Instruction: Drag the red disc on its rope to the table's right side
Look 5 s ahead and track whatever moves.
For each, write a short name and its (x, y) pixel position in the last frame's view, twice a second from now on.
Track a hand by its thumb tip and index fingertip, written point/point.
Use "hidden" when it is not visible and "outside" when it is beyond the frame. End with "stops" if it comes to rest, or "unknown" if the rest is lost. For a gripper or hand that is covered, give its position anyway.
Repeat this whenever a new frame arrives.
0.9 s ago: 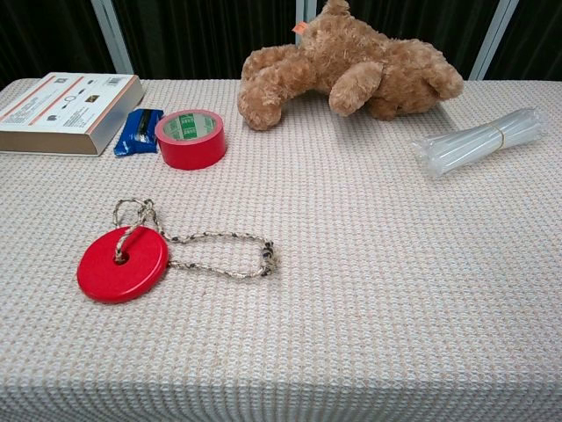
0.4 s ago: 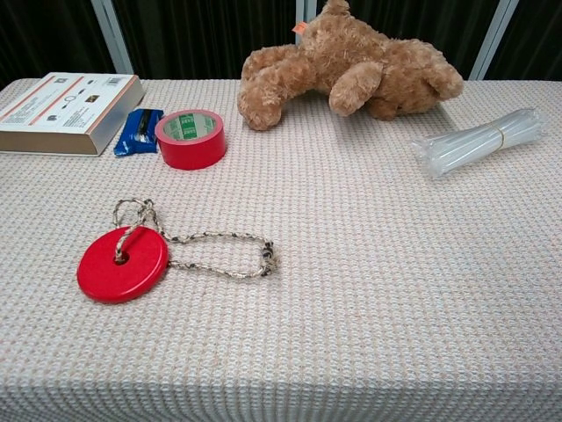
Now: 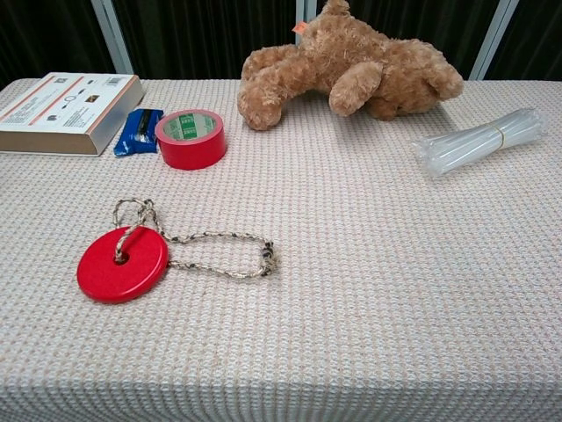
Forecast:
red disc on a rope: (132, 261) (132, 261) (132, 261) (132, 261) (132, 261) (132, 261) (132, 261) (132, 261) (132, 261) (137, 258) (249, 240)
five-fingered robot hand: outside (466, 212)/(393, 110) (377, 253)/(290, 168) (317, 282)/(223, 207) (304, 291)/(213, 222) (289, 289)/(214, 236) (286, 290)/(220, 246) (290, 285)/(238, 252) (276, 261)/(247, 237) (325, 213)/(300, 187) (468, 179)/(462, 171)

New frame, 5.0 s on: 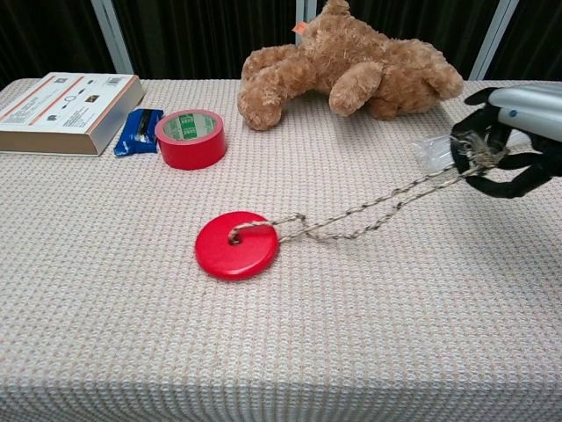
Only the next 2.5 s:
red disc on a rope: (249, 240) (391, 227) (498, 218) (530, 216) stops
five-fingered robot hand: (468, 179)/(462, 171) outside outside outside (530, 128)/(511, 115) outside

